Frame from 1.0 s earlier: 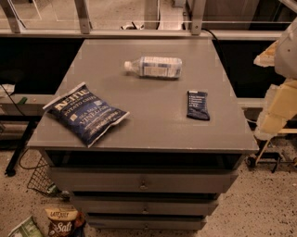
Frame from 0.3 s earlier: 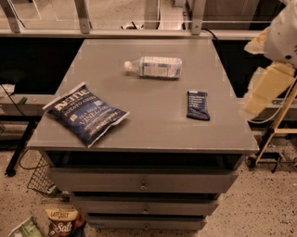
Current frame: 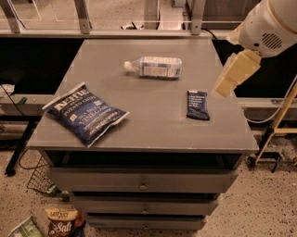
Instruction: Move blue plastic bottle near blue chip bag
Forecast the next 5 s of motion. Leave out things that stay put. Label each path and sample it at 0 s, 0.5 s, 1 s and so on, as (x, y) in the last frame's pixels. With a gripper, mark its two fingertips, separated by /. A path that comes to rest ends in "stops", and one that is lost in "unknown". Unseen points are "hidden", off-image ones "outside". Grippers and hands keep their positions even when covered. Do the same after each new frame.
clear plastic bottle with blue label: (155, 67) (155, 67) (155, 67) (155, 67) (155, 67) (155, 67) (153, 68) (150, 68) (147, 65) (138, 67) (129, 72)
robot gripper: (215, 96)/(228, 38) (202, 87)/(217, 36) (185, 81)/(201, 36) (164, 76)/(182, 37) (150, 75)/(168, 39) (150, 76)/(165, 44) (151, 77)/(162, 52) (152, 76)/(158, 59) (148, 75)/(155, 56) (143, 77)/(149, 58) (136, 84)/(142, 63)

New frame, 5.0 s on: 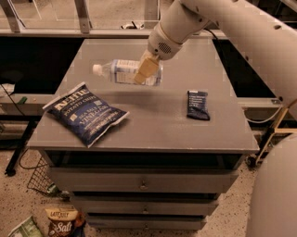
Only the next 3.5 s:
clear plastic bottle with blue label: (129, 72) (121, 81) (115, 88) (114, 89) (113, 88) (116, 87) (121, 81) (120, 84)
robot gripper: (136, 84)/(142, 63) (128, 92)/(134, 71) (124, 99)/(130, 77) (123, 99)/(129, 78) (122, 99)/(128, 78) (122, 102)/(127, 74) (123, 108)/(129, 66) (145, 109)/(159, 64)

